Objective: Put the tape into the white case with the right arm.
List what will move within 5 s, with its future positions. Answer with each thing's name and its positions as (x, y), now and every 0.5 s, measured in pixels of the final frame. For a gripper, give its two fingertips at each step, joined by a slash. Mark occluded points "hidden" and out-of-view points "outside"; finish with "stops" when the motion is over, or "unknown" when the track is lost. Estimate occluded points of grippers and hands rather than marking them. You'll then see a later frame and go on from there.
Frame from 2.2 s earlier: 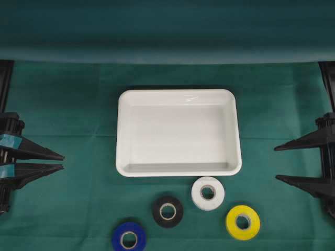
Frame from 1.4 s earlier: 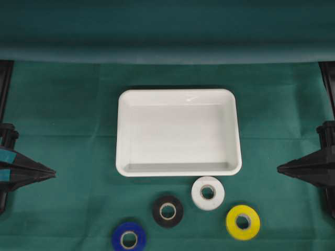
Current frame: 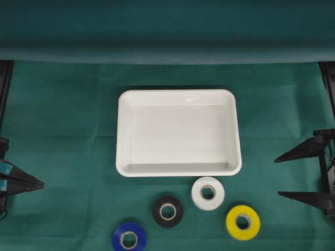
right gripper: (274, 162)/(277, 193) (276, 187)/(286, 220) (276, 196)/(287, 228) (266, 201)/(277, 232) (234, 218)/(248, 246) (202, 235)/(219, 250) (174, 250)/(192, 250) (172, 250)/(189, 250) outside outside outside

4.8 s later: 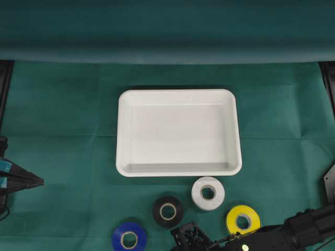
red tape roll: hidden hidden hidden (177, 226) (177, 166) (177, 124) (177, 114) (173, 116) stops
right gripper: outside outside outside (177, 228)/(181, 240) (177, 168)/(178, 181) (178, 127)/(177, 139) (177, 117)/(176, 130) (175, 115)/(174, 131) (207, 110)/(203, 137) (238, 117)/(236, 143) (259, 123)/(255, 149)

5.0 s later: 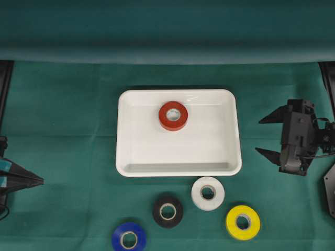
right gripper: (259, 122)/(255, 149) (260, 146)/(260, 173) (261, 169)/(265, 198) (258, 180)/(263, 209) (240, 187)/(247, 216) (205, 200)/(211, 230) (177, 204)/(184, 234) (166, 208)/(173, 237) (166, 210)/(173, 237) (166, 212)/(172, 235) (168, 214)/(171, 229)

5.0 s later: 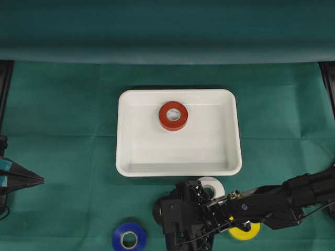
black tape roll: (167, 212) (168, 211) (169, 209) (169, 207) (172, 182) (177, 155) (175, 146) (172, 150) stops
right gripper: (167, 214)/(171, 229) (168, 214)/(171, 228) (169, 212)/(172, 225) (169, 211)/(171, 223) (173, 186)/(175, 198) (177, 158)/(178, 170) (176, 149)/(176, 161) (175, 149)/(176, 166) (195, 149)/(194, 173) (227, 150)/(225, 177) (256, 151)/(253, 179)

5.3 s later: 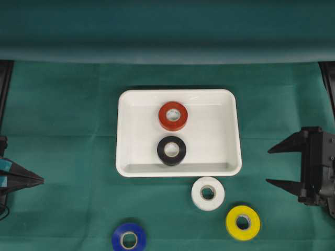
yellow tape roll: (243, 223) (243, 223) (243, 223) (243, 223) (243, 223) (243, 223) (243, 223) (243, 223) (238, 221) (233, 220) (229, 219)
right gripper: (267, 152)/(265, 180) (268, 176)/(272, 205) (267, 194)/(275, 224) (262, 202)/(271, 232) (254, 210)/(265, 239) (247, 215)/(257, 243) (243, 218)/(254, 246) (238, 222)/(246, 250) (234, 223)/(241, 246) (230, 223)/(236, 241) (228, 224)/(232, 238)

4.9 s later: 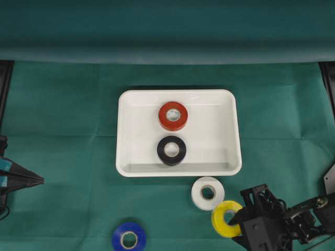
yellow tape roll: (229, 219) (229, 219) (226, 203) (220, 163) (218, 148) (213, 148) (209, 151) stops
right gripper: (228, 224)/(232, 238) (227, 224)/(231, 238) (224, 208)/(227, 222) (218, 167)/(218, 180) (215, 151)/(214, 164) (217, 148)/(215, 168) (226, 147)/(225, 174) (253, 149)/(251, 176) (266, 156)/(266, 184) (269, 183)/(275, 211) (271, 210)/(284, 238)

